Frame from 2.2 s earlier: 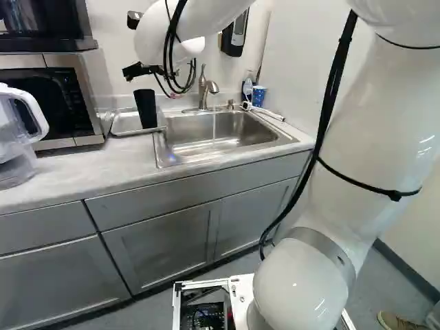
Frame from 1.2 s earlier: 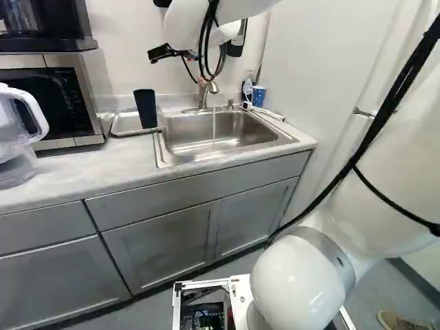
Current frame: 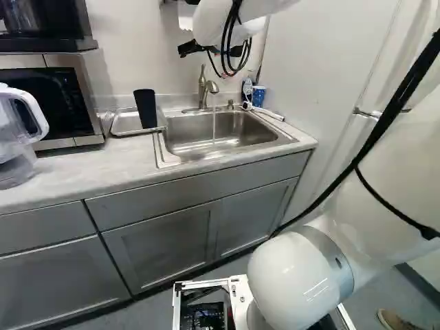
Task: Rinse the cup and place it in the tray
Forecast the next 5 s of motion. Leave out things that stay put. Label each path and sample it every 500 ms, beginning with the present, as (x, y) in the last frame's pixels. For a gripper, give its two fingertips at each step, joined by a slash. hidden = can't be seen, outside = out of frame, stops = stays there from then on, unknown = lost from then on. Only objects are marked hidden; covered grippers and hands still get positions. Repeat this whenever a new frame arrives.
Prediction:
black robot gripper: (181, 57)/(217, 54) (184, 54)/(218, 52) (185, 53)/(218, 50) (182, 54)/(214, 51) (180, 58)/(211, 55) (178, 61)/(209, 58) (177, 63)/(208, 59) (176, 65)/(207, 61) (175, 64)/(207, 61) stops

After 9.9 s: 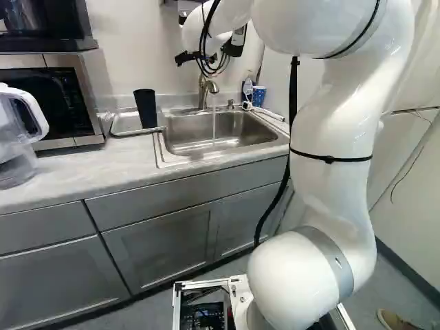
black robot gripper: (179, 67)/(210, 63) (179, 67)/(210, 64) (176, 65)/(208, 61) (176, 65)/(208, 61) (176, 65)/(208, 62) (176, 67)/(208, 64) (177, 70)/(209, 67) (177, 71)/(209, 68) (175, 69)/(207, 66) (172, 65)/(205, 62) (168, 61)/(203, 59)

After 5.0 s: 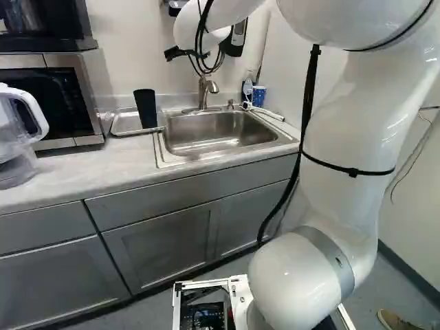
black robot gripper: (168, 61)/(203, 59) (165, 67)/(200, 65) (164, 74)/(200, 72) (168, 82)/(203, 81) (171, 91)/(206, 89) (179, 93)/(213, 92) (184, 94)/(218, 93) stops

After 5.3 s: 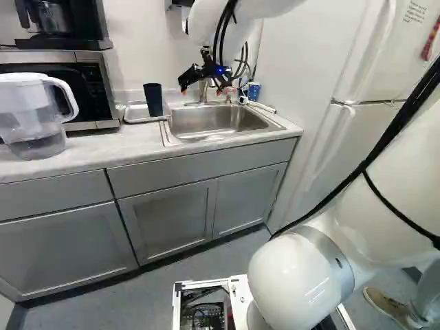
black robot gripper: (184, 94)/(218, 93) (184, 94)/(218, 93) (184, 94)/(218, 93) (184, 94)/(218, 93) (184, 94)/(218, 93) (184, 94)/(218, 93) (186, 96)/(219, 95) (188, 100)/(222, 99) (193, 108)/(227, 106) (201, 119)/(235, 116) (209, 131)/(244, 128)

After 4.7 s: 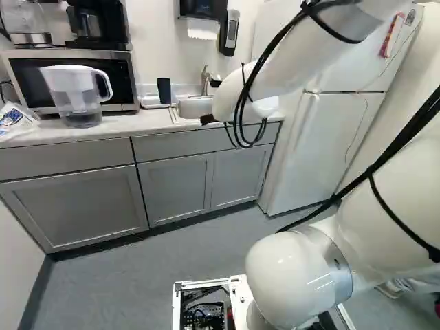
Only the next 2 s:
black robot gripper: (204, 124)/(239, 120) (212, 136)/(247, 133) (216, 142)/(252, 138) (220, 148)/(256, 144) (223, 154)/(260, 149)

